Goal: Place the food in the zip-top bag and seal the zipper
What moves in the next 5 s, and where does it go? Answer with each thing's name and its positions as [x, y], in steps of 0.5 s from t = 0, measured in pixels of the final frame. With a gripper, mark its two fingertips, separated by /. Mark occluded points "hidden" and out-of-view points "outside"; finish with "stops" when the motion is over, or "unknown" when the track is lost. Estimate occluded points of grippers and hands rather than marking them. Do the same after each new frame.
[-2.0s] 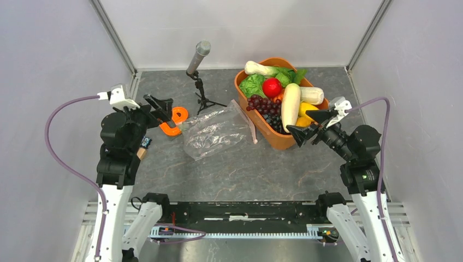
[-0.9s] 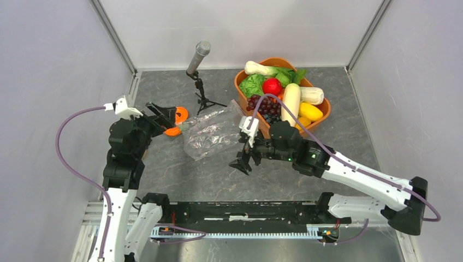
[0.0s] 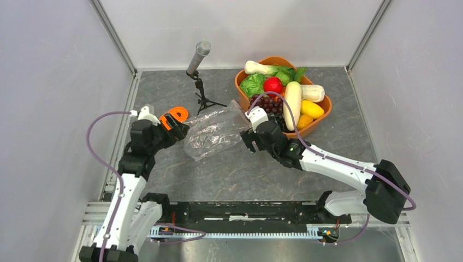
clear zip-top bag with pink zipper: [216, 132] [216, 132] [218, 135] [224, 145] [229, 152] [233, 155] [232, 157] [232, 157] [228, 157] stops
robot's left gripper: [172, 135]/[187, 127] [179, 150]/[192, 141] [190, 153]/[193, 151] [199, 161]/[199, 161] [206, 163]/[206, 163] [195, 165]/[204, 162] [184, 156]/[201, 150] [188, 154]/[205, 148] [189, 154]/[206, 148] [190, 153]/[207, 148] [194, 146]/[209, 141]
robot's right gripper: [249, 140]/[267, 128] [244, 147]/[260, 135] [243, 154]/[255, 143] [255, 156]/[265, 150] [269, 158]/[279, 157] [269, 161]/[279, 162] [269, 157]/[275, 158] [267, 158]/[274, 159] [266, 156]/[269, 157] [265, 155]/[265, 155] [265, 154]/[265, 154]

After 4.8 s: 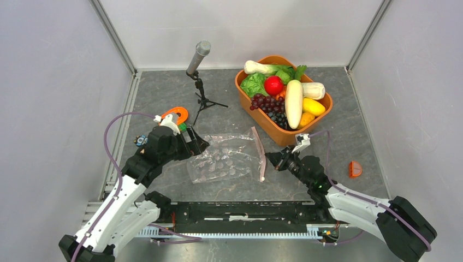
clear zip-top bag with pink zipper: [226, 156] [226, 156] [226, 156] [225, 156] [222, 156] [218, 156] [217, 156] [216, 156] [218, 154] stops
robot's left gripper: [191, 149]/[208, 144] [200, 143]/[214, 141] [197, 146]/[212, 143] [197, 147]/[212, 145] [196, 148]/[212, 145] [197, 148]/[212, 145] [191, 149]/[208, 145] [178, 165]/[196, 157] [188, 167]/[203, 160] stops
robot's right gripper: [266, 153]/[266, 153] [265, 157]/[268, 156] [262, 160]/[271, 159] [258, 156]/[264, 156] [259, 158]/[266, 158] [255, 159]/[256, 159] [254, 159]/[260, 158] [251, 162]/[258, 161] [250, 162]/[253, 162] [251, 157]/[255, 157] [255, 161]/[257, 160]

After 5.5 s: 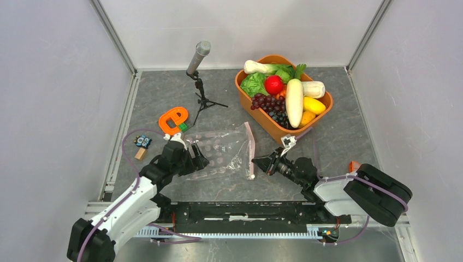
clear zip-top bag with pink zipper: [218, 153] [216, 154] [214, 156] [208, 157] [208, 157] [208, 157] [208, 157] [209, 155] [213, 155] stops
robot's left gripper: [193, 167]/[208, 162] [197, 168]/[211, 163] [199, 167]/[213, 163] [201, 143]/[215, 142] [185, 157]/[204, 153] [181, 164]/[199, 158] [188, 167]/[205, 162] [194, 167]/[210, 162] [201, 136]/[215, 135] [221, 150]/[237, 153] [222, 148]/[234, 151]
robot's right gripper: [252, 160]/[253, 159] [248, 163]/[251, 161] [250, 166]/[250, 166] [249, 164]/[249, 164] [247, 167]/[257, 163] [238, 162]/[247, 160] [239, 161]/[241, 160] [240, 159]/[240, 159] [246, 158]/[246, 158] stops

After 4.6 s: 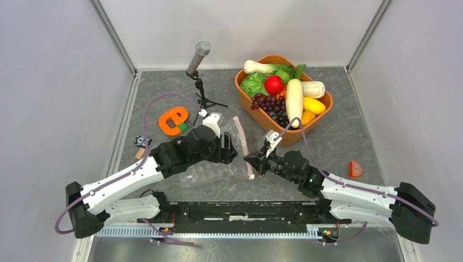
clear zip-top bag with pink zipper: [215, 155] [215, 155] [214, 154] [214, 154] [215, 155] [218, 153] [219, 157] [221, 146] [224, 142] stops
robot's left gripper: [221, 150]/[236, 153] [224, 149]/[233, 151] [231, 151]/[231, 151] [226, 152]/[226, 152] [227, 154]/[227, 154] [223, 154]/[223, 154] [218, 148]/[227, 152] [240, 151]/[252, 158] [239, 143]/[255, 151] [234, 144]/[250, 151] [237, 144]/[254, 152]
robot's right gripper: [244, 157]/[244, 157] [244, 158]/[244, 158] [242, 159]/[242, 159] [249, 153]/[255, 147] [246, 150]/[252, 145] [250, 149]/[250, 149] [253, 151]/[253, 151] [250, 145]/[250, 145] [253, 140]/[253, 140] stops

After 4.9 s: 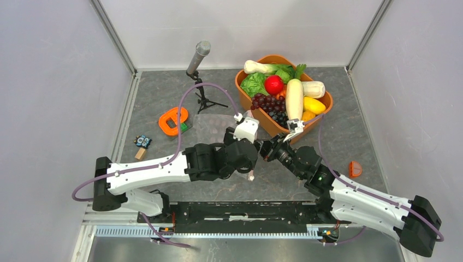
clear zip-top bag with pink zipper: [225, 141] [227, 140] [228, 140] [224, 141] [221, 145] [218, 147] stops
robot's left gripper: [238, 145]/[255, 152] [235, 145]/[251, 151] [236, 147]/[237, 147] [220, 139]/[220, 139] [221, 150]/[221, 150] [225, 152]/[225, 152] stops
robot's right gripper: [252, 140]/[252, 140] [253, 140]/[253, 140] [257, 143]/[257, 143] [258, 147]/[258, 147] [254, 151]/[254, 151] [250, 149]/[255, 146] [270, 122]/[288, 117] [308, 82]/[331, 82] [292, 86]/[312, 84] [287, 85]/[304, 83] [289, 84]/[301, 83]

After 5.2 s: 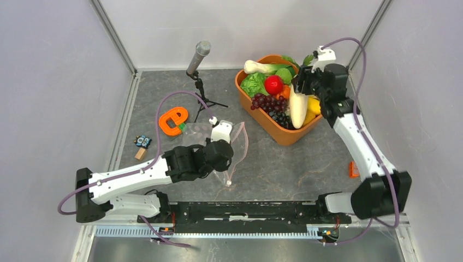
clear zip-top bag with pink zipper: [216, 148] [223, 148] [228, 149] [232, 148] [231, 147] [229, 145] [224, 147] [224, 153] stops
white radish with green leaves: [299, 98] [287, 109] [275, 120] [265, 129] [257, 135] [228, 146] [223, 152] [221, 157] stops
robot's left gripper: [226, 154]/[226, 154] [232, 153]/[232, 153] [241, 153]/[241, 153] [243, 149]/[243, 149] [239, 143]/[239, 143] [229, 136]/[229, 136] [227, 141]/[227, 141] [228, 150]/[228, 150] stops
robot's right gripper: [294, 79]/[308, 78] [294, 87]/[306, 84] [275, 109]/[285, 103] [268, 117]/[278, 110] [257, 127]/[269, 119] [240, 139]/[252, 121] [249, 127]/[264, 115] [279, 99]/[299, 94] [296, 91]/[316, 90] [284, 88]/[301, 86] [267, 88]/[285, 83]

